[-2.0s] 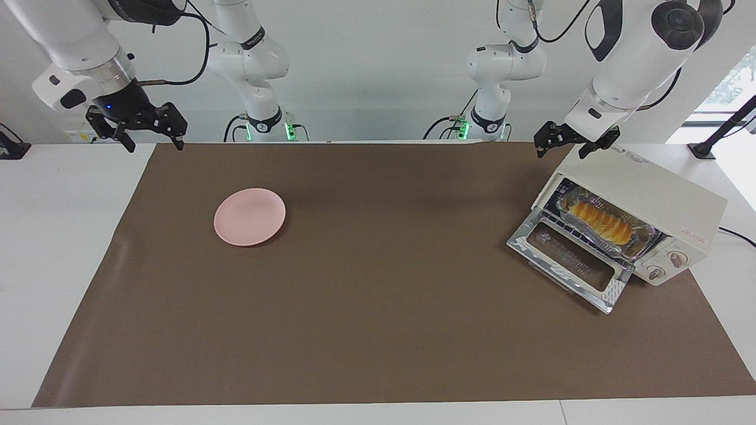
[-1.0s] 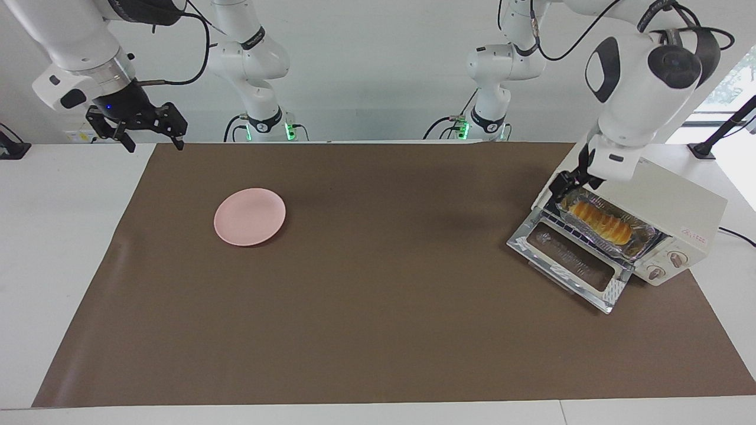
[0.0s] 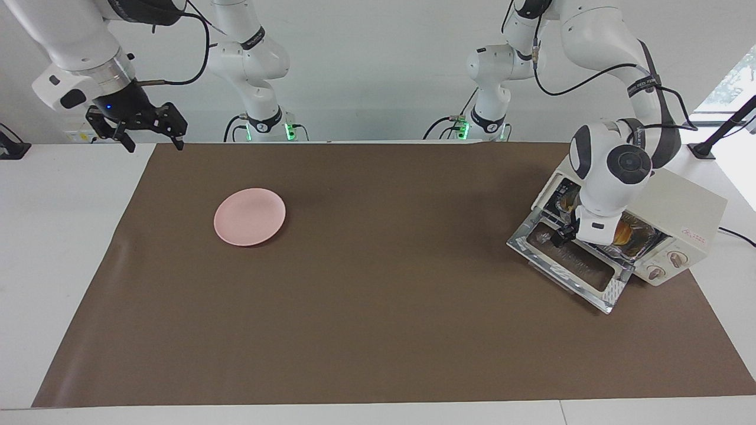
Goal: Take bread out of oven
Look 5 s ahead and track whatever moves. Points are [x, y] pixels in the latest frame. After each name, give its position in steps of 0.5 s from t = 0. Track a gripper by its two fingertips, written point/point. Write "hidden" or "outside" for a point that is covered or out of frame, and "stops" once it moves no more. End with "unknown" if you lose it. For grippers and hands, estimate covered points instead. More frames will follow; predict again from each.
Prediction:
foil tray: [601, 223] [593, 237] [527, 257] [392, 247] [386, 251] [386, 251] [386, 251] [386, 251] [386, 251] [387, 251] [380, 255]
yellow ridged bread: [600, 221] [590, 238] [521, 257] [388, 251] [386, 256] [386, 256] [386, 256] [386, 256] [386, 256] [388, 256] [380, 258]
robot's left gripper: [560, 246]/[588, 231] [567, 243]/[571, 242] [491, 251]/[492, 251] [364, 242]/[364, 242] [372, 244]/[396, 239] [507, 204]/[546, 194] [532, 162]/[570, 156] [541, 160]/[578, 153] [543, 153]/[580, 146] stops
robot's right gripper: [134, 148]/[179, 147] [134, 148]/[179, 147] [134, 148]/[179, 147] [131, 148]/[177, 147] [132, 148]/[177, 147] [179, 168]/[224, 165] [274, 216]/[313, 216] [331, 241]/[366, 243] [342, 259]/[372, 261] [361, 265]/[364, 265] [354, 264]/[355, 264]

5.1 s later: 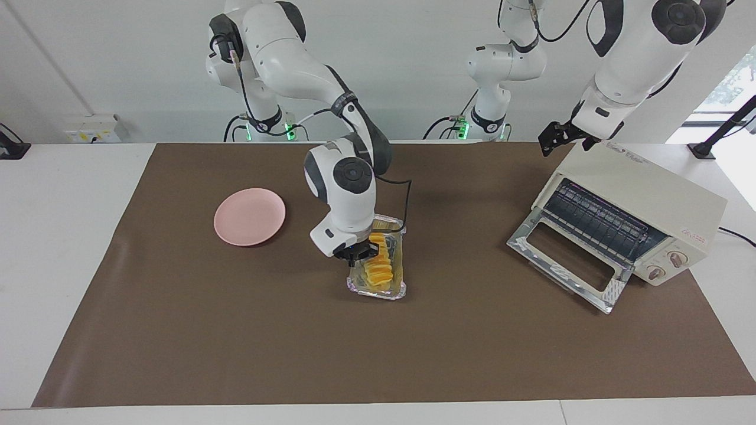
foil tray: [378, 256] [311, 278] [260, 305] stops
yellow ridged bread: [378, 259] [314, 283] [266, 307] [263, 311] [263, 311] [263, 311] [264, 311] [261, 308] [256, 287] [248, 245] [254, 219]
robot's right gripper: [350, 264]/[351, 264] [281, 288]/[282, 288] [234, 316]/[235, 316] [229, 323]/[238, 323] [224, 302]/[261, 298] [242, 306]/[278, 303] [248, 308]/[278, 305] [256, 308]/[263, 307] [251, 289]/[256, 288] [245, 240]/[249, 240] [254, 215]/[258, 215]

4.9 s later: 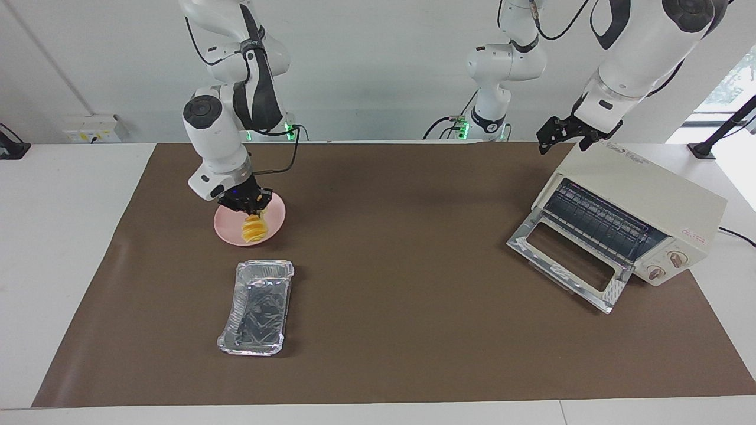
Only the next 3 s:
robot's right gripper: [252, 217]/[256, 216] [254, 215]/[258, 215] [244, 215]/[265, 213] [223, 208]/[258, 205] [191, 193]/[230, 189] [161, 147]/[204, 142] [149, 148]/[194, 143]

